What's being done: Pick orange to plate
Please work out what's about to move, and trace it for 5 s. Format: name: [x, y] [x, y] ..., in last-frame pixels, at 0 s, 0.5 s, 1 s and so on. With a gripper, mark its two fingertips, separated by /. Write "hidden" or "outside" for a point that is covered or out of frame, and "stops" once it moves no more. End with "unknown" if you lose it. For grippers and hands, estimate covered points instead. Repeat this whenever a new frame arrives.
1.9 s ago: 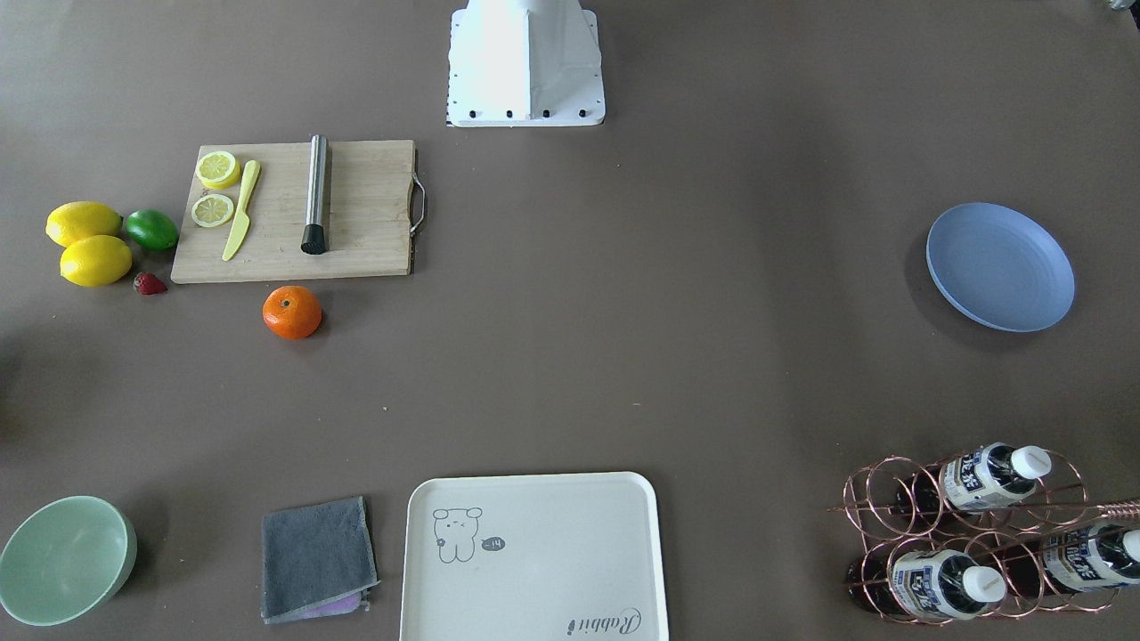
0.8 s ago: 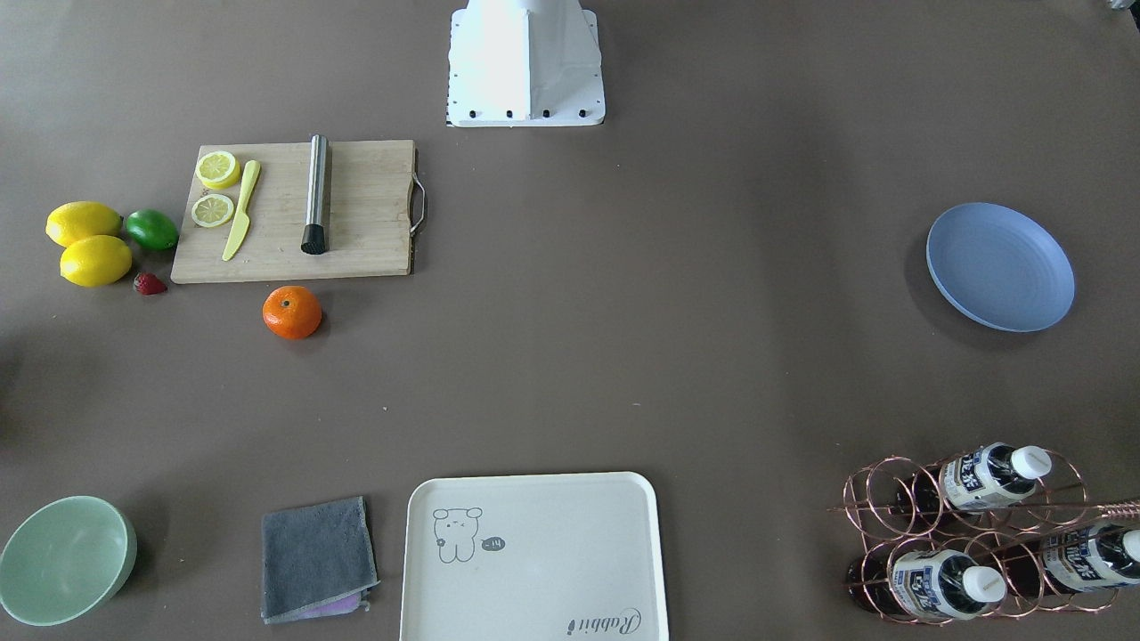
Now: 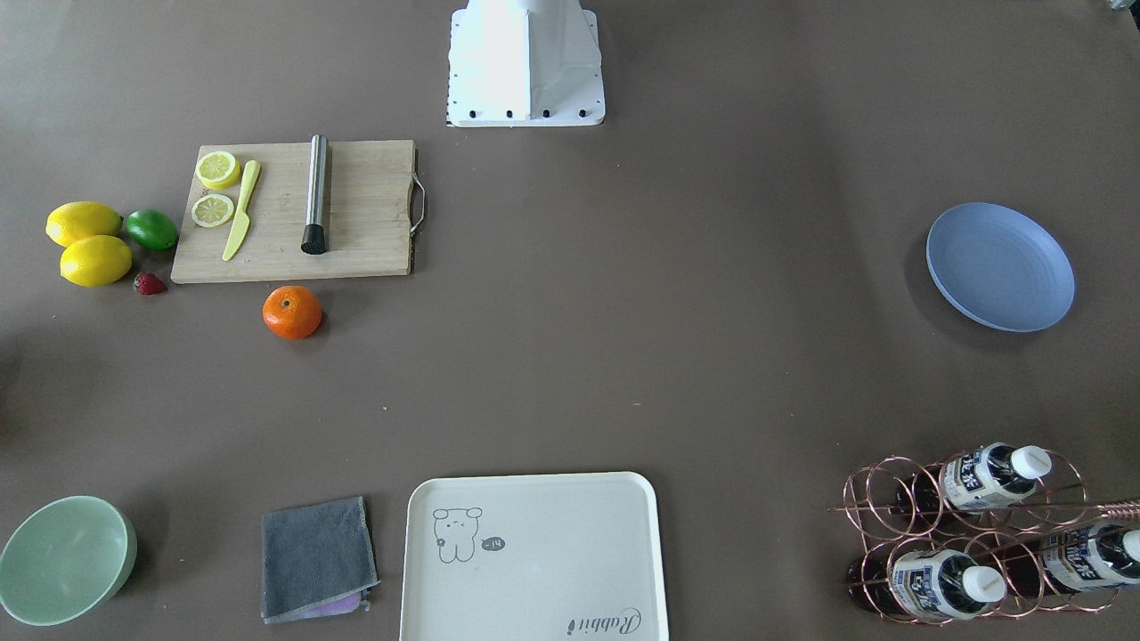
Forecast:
blue plate: [999, 267] [999, 267] [999, 267] [998, 267] [994, 268] [963, 280] [840, 274] [689, 263] [615, 254] [540, 245] [530, 245]
robot's left gripper: outside outside/[1121, 251] [1131, 281]/[1078, 278] [1094, 282]/[1048, 277] [1066, 281]/[1051, 279] [1042, 281]/[1040, 281] [935, 281]/[933, 281] [754, 257]/[751, 257] [635, 235]/[632, 235] [605, 236]/[602, 236] [605, 237]/[603, 236]
robot's right gripper: outside outside outside outside outside outside [2, 249]/outside [192, 276]/[119, 291] [280, 283]/[211, 296] [304, 293]/[237, 304] [315, 297]/[250, 307]

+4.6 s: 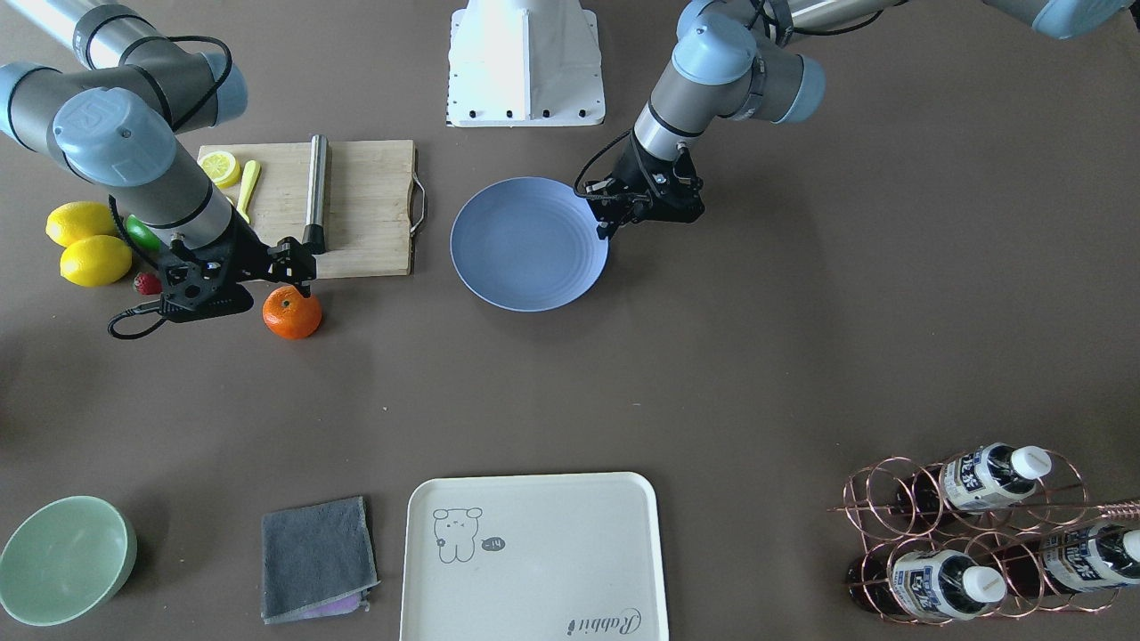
orange: [292, 312] [293, 312] [294, 313] [297, 314] [311, 314] [324, 315] [398, 282] [490, 240] [512, 236] [525, 235] [525, 238]
robot's left gripper: [604, 236]/[601, 236] [605, 237]/[603, 236] [606, 237]/[603, 237] [606, 237]/[604, 237] [618, 237]/[593, 236] [640, 240]/[591, 238] [711, 250]/[657, 245] [778, 263]/[724, 256] [794, 268]/[738, 261] stops
robot's right gripper: [305, 294]/[238, 305] [318, 296]/[253, 307] [323, 302]/[258, 312] [320, 305]/[256, 314] [317, 308]/[266, 315] [339, 307]/[287, 317] [417, 285]/[366, 295] [520, 232]/[472, 240] [549, 226]/[502, 232] stops

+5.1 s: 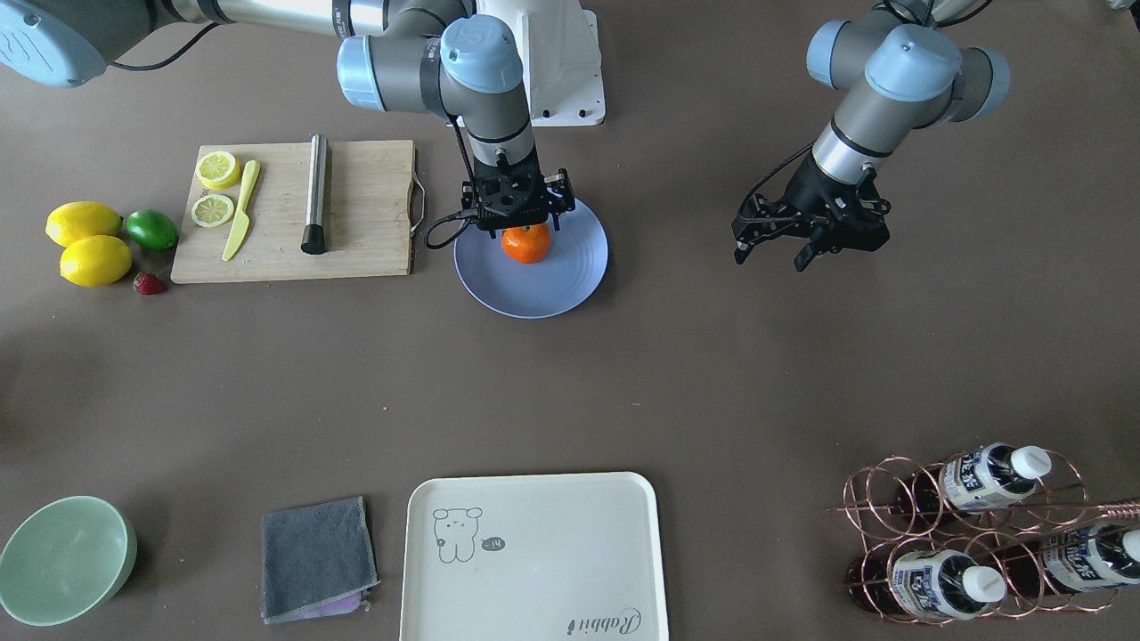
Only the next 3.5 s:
robot's left gripper: [793, 268]/[738, 261] [824, 269]/[768, 264] [978, 254]/[920, 247] [1116, 214]/[1057, 209] outside/[1126, 195] outside outside outside
robot's right gripper: [554, 230]/[496, 237] [479, 247]/[417, 255] [216, 285]/[144, 299] outside outside outside stops

